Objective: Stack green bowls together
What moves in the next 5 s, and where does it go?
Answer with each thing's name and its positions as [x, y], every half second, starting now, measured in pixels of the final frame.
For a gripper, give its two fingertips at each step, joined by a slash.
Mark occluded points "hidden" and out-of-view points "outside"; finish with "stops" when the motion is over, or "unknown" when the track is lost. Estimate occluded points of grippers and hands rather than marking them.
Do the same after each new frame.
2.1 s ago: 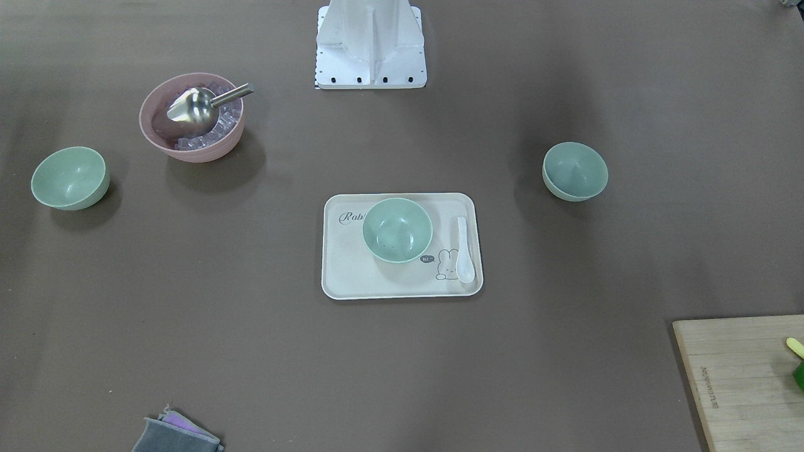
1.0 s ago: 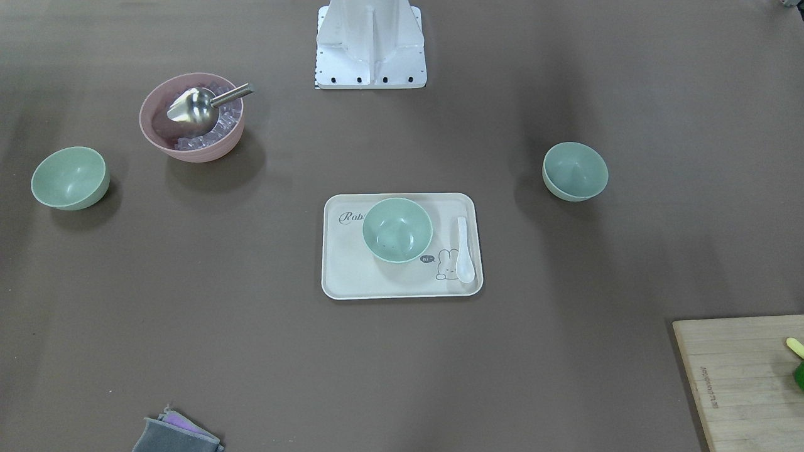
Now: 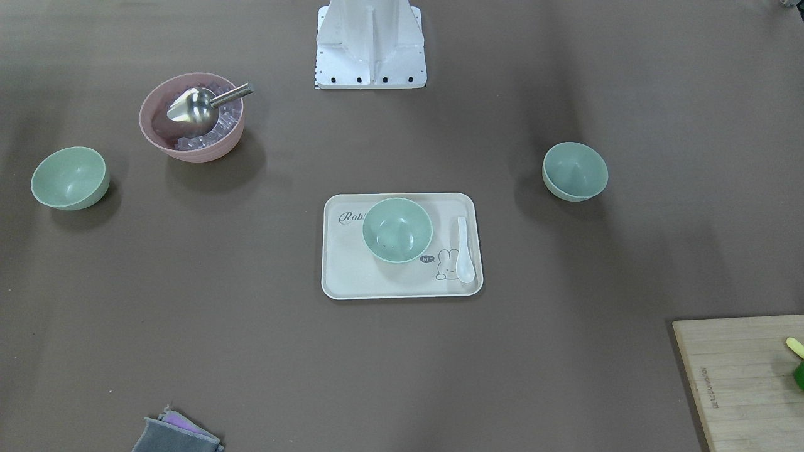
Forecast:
green bowl: [70, 178] [70, 178] [70, 178] [70, 178] [70, 178] [70, 179] [72, 183] [116, 205] [159, 226] [225, 227] [297, 221]
robot's left gripper: outside outside outside/[800, 120] [783, 137]/[747, 134] [760, 148]/[723, 146] [757, 150]/[720, 148] [744, 154]/[707, 154] [708, 169]/[672, 167] [662, 172]/[627, 167] [622, 174]/[593, 169] [611, 179]/[588, 175]
robot's right gripper: outside outside [5, 188]/outside [33, 189]/outside [48, 193]/[15, 205] [56, 193]/[25, 205] [47, 198]/[45, 199] [67, 216]/[65, 217] [121, 242]/[119, 243] [210, 237]/[208, 238] [269, 232]/[266, 233]

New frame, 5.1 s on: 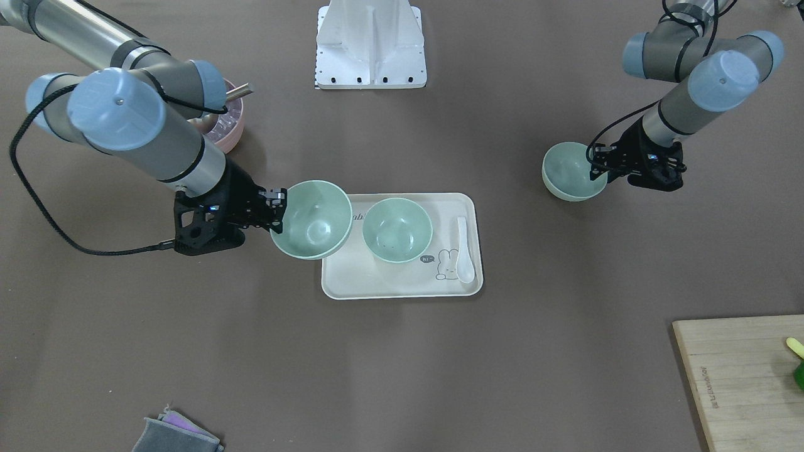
green bowl: [312, 220] [341, 218] [370, 216] [399, 214] [400, 220] [397, 227] stops
green bowl: [575, 172] [561, 170] [547, 167] [533, 165] [502, 168] [469, 173] [441, 186] [414, 199] [396, 211] [396, 220] [396, 223]
robot's left gripper: [609, 180]/[589, 176] [595, 177]/[593, 177] [579, 177]/[577, 177] [564, 172]/[563, 172] [551, 172]/[549, 172] [507, 177]/[506, 176] [458, 193]/[456, 193] [436, 202]/[434, 201] [430, 210]/[428, 210] [437, 219]/[419, 216] [466, 223]/[424, 218]
robot's right gripper: [280, 231]/[278, 231] [334, 222]/[332, 223] [361, 222]/[359, 222] [370, 222]/[368, 222] [372, 229]/[363, 230] [342, 232]/[299, 238] [237, 242]/[191, 252] [190, 248]/[143, 259] [174, 250]/[127, 262] [168, 249]/[122, 261] [153, 252]/[106, 264]

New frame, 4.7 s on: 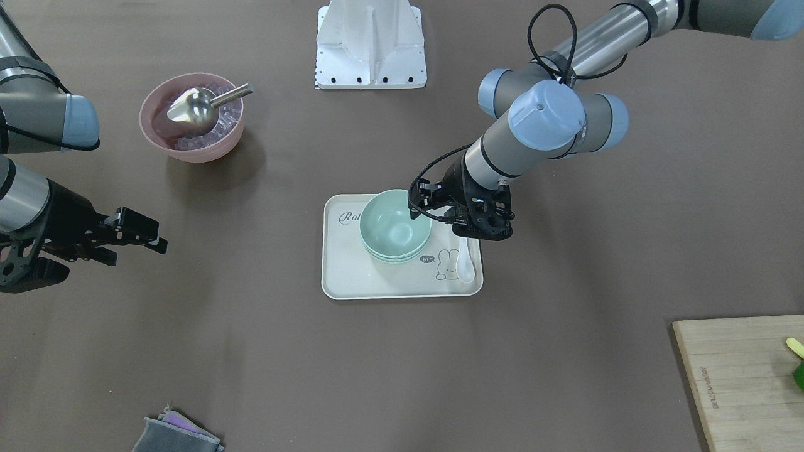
robot's left gripper: [442, 220]/[415, 216] [496, 230]/[453, 226] [639, 235]/[592, 225] [784, 187]/[732, 177] outside/[797, 145] outside outside outside outside stops
robot's right gripper: [165, 249]/[119, 261] [135, 255]/[87, 268] [29, 271]/outside outside outside outside outside outside outside outside outside

